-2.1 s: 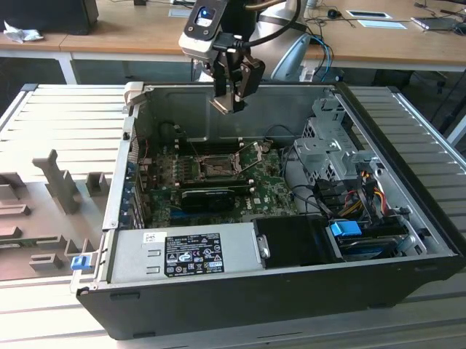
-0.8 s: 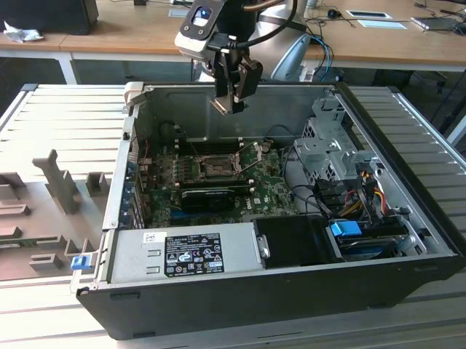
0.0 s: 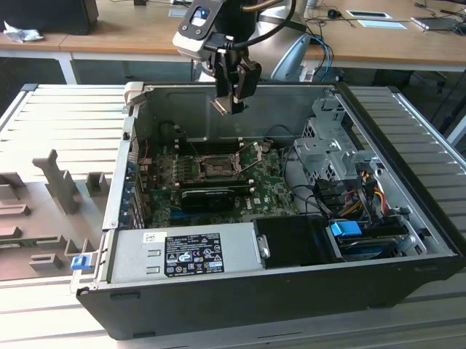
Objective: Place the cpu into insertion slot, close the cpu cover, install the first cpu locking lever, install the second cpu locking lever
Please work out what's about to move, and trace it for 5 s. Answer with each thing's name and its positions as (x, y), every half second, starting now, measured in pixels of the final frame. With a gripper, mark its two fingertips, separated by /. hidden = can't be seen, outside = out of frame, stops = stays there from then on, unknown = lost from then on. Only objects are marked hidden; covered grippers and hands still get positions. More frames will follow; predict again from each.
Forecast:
silver square CPU chip: (229, 105) (229, 106) (229, 106) (229, 107) (230, 108) (230, 109) (230, 110) (231, 110) (231, 111) (231, 113) (231, 115)
gripper: (235, 120)/(223, 105) (235, 120)/(223, 106) (235, 121)/(224, 106) (234, 122)/(224, 107) (234, 123)/(225, 108) (233, 124)/(225, 109) (233, 125)/(226, 110) (232, 126)/(227, 110) (232, 127)/(228, 111) (231, 128)/(229, 112) (230, 131)/(230, 114)

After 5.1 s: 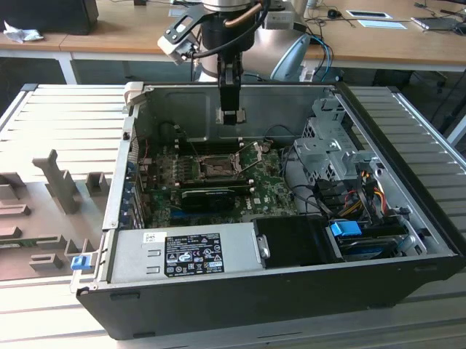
silver square CPU chip: (231, 116) (230, 119) (229, 121) (228, 123) (228, 125) (228, 127) (228, 128) (228, 130) (227, 132) (227, 134) (226, 136)
gripper: (230, 131)/(230, 115) (230, 133)/(230, 117) (228, 137)/(227, 121) (228, 139)/(227, 123) (228, 141)/(227, 125) (228, 141)/(227, 125) (228, 142)/(227, 126) (228, 144)/(227, 128) (227, 147)/(226, 131) (228, 150)/(225, 134) (228, 151)/(225, 135)

